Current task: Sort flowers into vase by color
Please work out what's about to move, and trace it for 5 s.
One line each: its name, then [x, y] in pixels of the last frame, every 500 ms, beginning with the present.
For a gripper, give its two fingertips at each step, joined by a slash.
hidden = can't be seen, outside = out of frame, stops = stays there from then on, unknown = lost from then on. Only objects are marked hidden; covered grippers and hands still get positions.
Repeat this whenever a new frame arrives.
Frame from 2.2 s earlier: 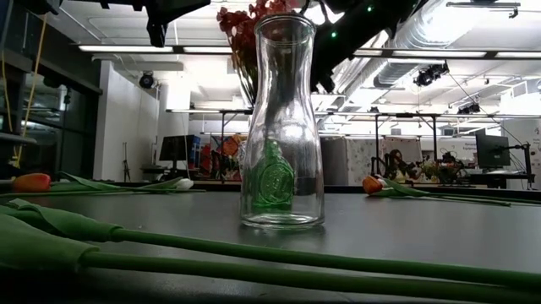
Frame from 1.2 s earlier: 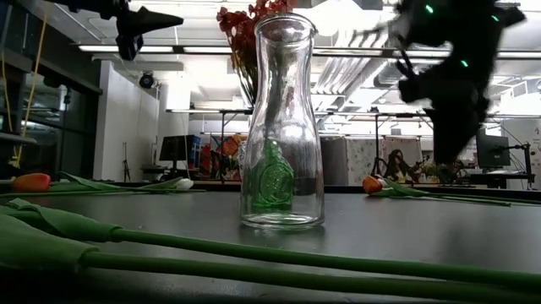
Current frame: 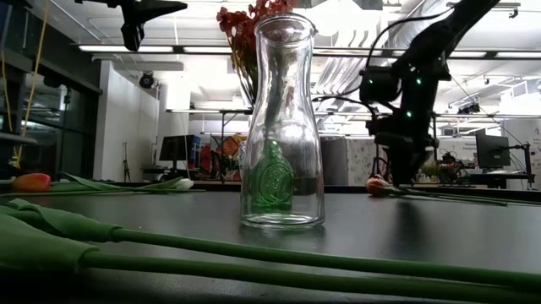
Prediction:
orange tulip: [424, 193] [425, 193] [425, 192] [415, 143] [401, 73] hidden hidden [279, 9] [277, 26] [275, 42] [273, 59]
right gripper: [407, 187]/[396, 186] [406, 190]/[402, 187] [407, 198]/[411, 194] [405, 149]/[404, 146] [393, 81]/[390, 79] outside outside outside outside [275, 2]/[277, 1] [271, 13]/[273, 10]

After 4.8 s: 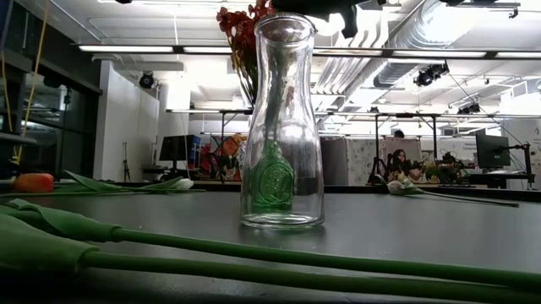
orange tulip: [274, 52] [272, 69] [272, 69] [273, 71] stops
left gripper: outside outside outside outside [138, 57]/[146, 45] [131, 106]/[140, 100] [128, 160]/[134, 159] [128, 181]/[135, 179] [128, 185]/[134, 183] [125, 189]/[132, 187] [125, 189]/[129, 188]
right gripper: [271, 4]/[273, 2] [271, 25]/[274, 23] [270, 21]/[278, 19] [299, 8]/[306, 6] outside outside [353, 9]/[358, 5] stops

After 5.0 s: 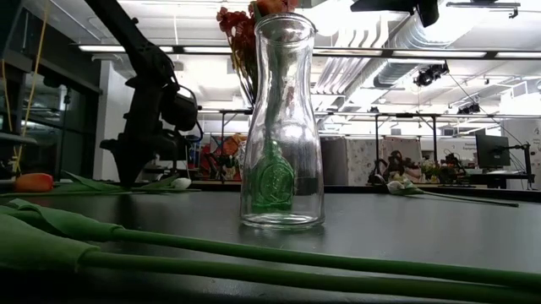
orange tulip: [86, 186] [123, 142] [182, 56] hidden hidden hidden hidden hidden hidden hidden hidden
left gripper: [125, 189]/[129, 188] [153, 139]/[156, 138] [186, 40]/[188, 37] outside outside outside outside outside outside outside outside

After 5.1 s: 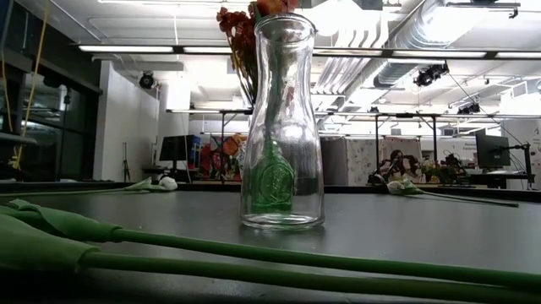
orange tulip: hidden hidden hidden [298, 38] [297, 50] [299, 52] [306, 52] [325, 55] [330, 56] stops
right gripper: outside outside outside [293, 48]/[295, 45] [293, 61]/[295, 58] [295, 61]/[298, 57] [326, 78]/[321, 68] [420, 41]/[415, 36] [487, 69]/[432, 39] [276, 110]/[246, 90] [86, 171]/[154, 173]

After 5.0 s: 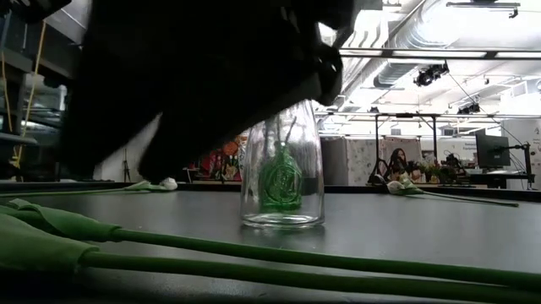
dark pink tulip with long green stem: [182, 242] [183, 245] [185, 241] hidden hidden hidden hidden hidden hidden [345, 14] [309, 19]
right gripper: [74, 176]/[150, 179] [115, 241]/[168, 227] [132, 259]/[152, 249] outside outside outside outside outside outside [341, 0]/[344, 0] [303, 1]/[305, 0]

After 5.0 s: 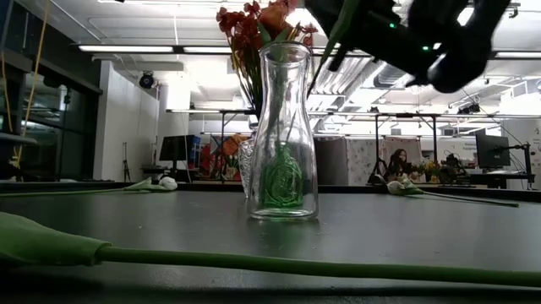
orange tulip: [327, 52] [327, 52] [327, 52] [329, 53] [334, 53] [339, 54] [341, 54] [341, 54] [340, 54] [356, 55] [358, 54]
dark pink tulip with long green stem: [311, 19] [285, 28] [276, 40] [269, 51] [266, 52] [263, 52] [263, 52] [259, 55] [253, 59] [266, 52] [270, 51]
small green glass vase: [281, 180] [281, 180] [281, 180] [285, 180] [294, 179] [301, 179] [298, 179] [298, 179] [298, 179] [305, 179] [311, 179]
right gripper: [305, 0]/[308, 0] [279, 7]/[281, 4] [270, 19]/[272, 16] [262, 34]/[265, 32] [258, 36]/[261, 33] [255, 37]/[258, 35] [255, 37]/[258, 35] [245, 54]/[269, 47] [250, 66]/[279, 55] [267, 59]/[287, 52] [289, 29]/[301, 42]

